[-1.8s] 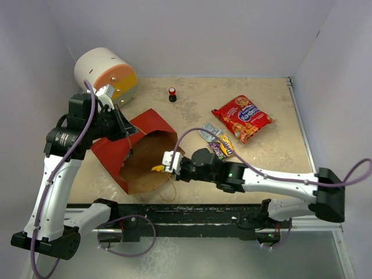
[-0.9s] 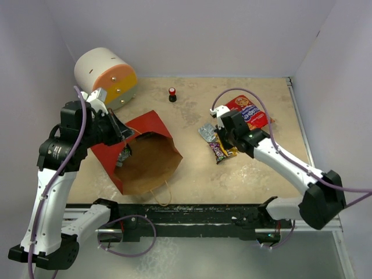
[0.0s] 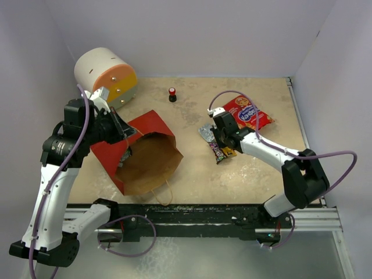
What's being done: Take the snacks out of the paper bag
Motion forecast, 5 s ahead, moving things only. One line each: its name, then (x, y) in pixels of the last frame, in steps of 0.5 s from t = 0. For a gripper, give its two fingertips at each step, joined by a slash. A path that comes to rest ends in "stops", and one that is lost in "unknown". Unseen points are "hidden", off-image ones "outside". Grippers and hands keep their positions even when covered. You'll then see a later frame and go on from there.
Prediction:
red paper bag: (138, 154) (138, 154) (138, 154) (137, 155) (135, 154) (133, 151) (130, 156) stops
robot's left gripper: (136, 130)/(136, 130) (137, 131)/(137, 131) (136, 134)/(136, 134) (137, 140)/(137, 140) (135, 139)/(135, 139) (139, 138)/(139, 138) (141, 138)/(141, 138) (142, 138)/(142, 138) (143, 140)/(143, 140) (142, 142)/(142, 142) (139, 141)/(139, 141)
robot's right gripper: (220, 141)/(221, 141) (217, 134)/(229, 129) (192, 163)/(199, 150) (157, 179)/(154, 163) (132, 170)/(131, 154) (147, 146)/(144, 133) (145, 152)/(141, 139) (139, 158)/(135, 145) (130, 148)/(126, 135) (132, 137)/(130, 131) (138, 141)/(138, 139)

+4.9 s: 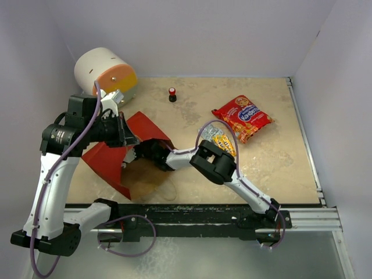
red paper bag: (130, 156) (132, 155) (134, 154) (135, 152) (135, 151) (135, 151) (135, 152) (134, 150) (135, 149) (146, 148) (144, 162)
brown and silver snack bar: hidden hidden (168, 162) (209, 149) (234, 138) (230, 135) (226, 142) stops
robot's left gripper: (139, 141)/(139, 141) (137, 136)/(137, 136) (134, 137)/(134, 137) (134, 136)/(134, 136) (138, 134)/(138, 134) (141, 135)/(141, 135) (144, 132)/(144, 132) (145, 129)/(145, 129) (149, 123)/(149, 123) (166, 120)/(166, 120) (148, 146)/(148, 146)
robot's right gripper: (136, 138)/(135, 136) (139, 155)/(139, 153) (159, 167)/(159, 164) (205, 151)/(207, 149) (231, 129)/(233, 128) (223, 131)/(225, 130) (218, 138)/(220, 137) (216, 132)/(225, 129) (173, 154)/(180, 145) (164, 162)/(171, 153) (170, 177)/(170, 163)

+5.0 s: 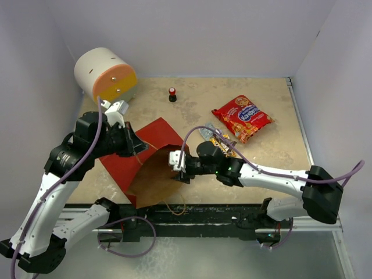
red paper bag: (144, 162) (144, 161) (144, 159) (144, 159) (143, 164) (136, 162) (138, 161) (142, 159) (139, 158) (150, 154) (150, 152)
purple candy packet: hidden hidden hidden hidden (137, 162) hidden hidden hidden hidden hidden (149, 157)
silver foil packet: hidden hidden hidden hidden (128, 168) (124, 164) hidden hidden hidden (139, 166) (147, 174)
robot's left gripper: (148, 146)/(148, 146) (148, 144)/(148, 144) (147, 146)/(147, 146) (146, 143)/(146, 143) (143, 134)/(143, 134) (146, 140)/(146, 140) (145, 147)/(145, 147) (147, 143)/(147, 143) (146, 147)/(146, 147) (141, 148)/(141, 148) (149, 137)/(149, 137)
robot's right gripper: (170, 177)/(170, 163) (156, 185)/(152, 173) (139, 178)/(136, 167) (130, 172)/(136, 162) (129, 168)/(137, 160) (127, 168)/(137, 160) (134, 167)/(144, 160) (127, 166)/(138, 160) (124, 157)/(125, 157) (146, 153)/(146, 153) (154, 156)/(155, 156)

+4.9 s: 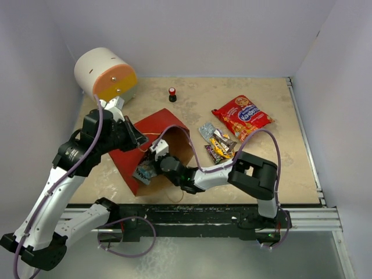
red paper bag: (151, 152) (144, 150) (141, 150) (144, 151) stops
purple candy packet: (148, 158) (159, 151) (167, 155) (200, 153) (221, 140) (223, 140) (223, 143) stops
silver foil packet: (145, 173) (164, 180) (171, 174) (171, 173) (171, 173) (171, 173) (171, 173) (171, 173) (171, 173) hidden (173, 167)
robot's left gripper: (148, 139)/(148, 139) (154, 135)/(154, 135) (158, 129)/(158, 129) (159, 132)/(159, 132) (161, 132)/(161, 132) stops
robot's right gripper: (152, 157)/(152, 157) (168, 144)/(169, 144) (174, 148)/(174, 148) (211, 144)/(211, 144) (233, 141)/(234, 141) (231, 142)/(231, 143) (228, 138)/(242, 146) (190, 166)/(195, 148) (171, 184)/(168, 170) (170, 181)/(168, 170) (172, 180)/(171, 173)

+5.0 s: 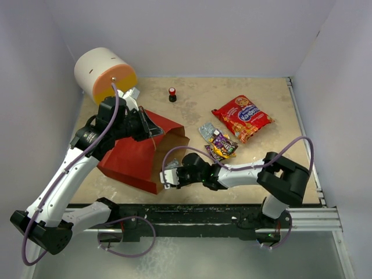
red paper bag: (144, 151) (147, 152) (186, 143) (178, 142) (171, 142) stops
silver foil packet: (173, 167) (176, 155) (219, 116) (218, 105) (217, 103) (233, 112) (239, 161) (234, 164) stops
robot's left gripper: (163, 131)/(163, 131) (164, 124)/(164, 124) (168, 105)/(168, 105) (142, 133)/(142, 133) (131, 133)/(131, 133) (130, 131)/(135, 128) (122, 126)/(143, 120) (124, 124)/(144, 118) (124, 116)/(145, 111) (117, 91)/(140, 86) (84, 83)/(108, 79)
robot's right gripper: (172, 179)/(171, 174) (177, 161)/(177, 161) (217, 122)/(217, 122) (215, 109)/(215, 109) (215, 107)/(215, 107) (232, 120)/(232, 120) (240, 158)/(240, 158) (235, 138)/(246, 146) (237, 128)/(257, 136) (267, 79)/(292, 89) (279, 86)/(299, 91)

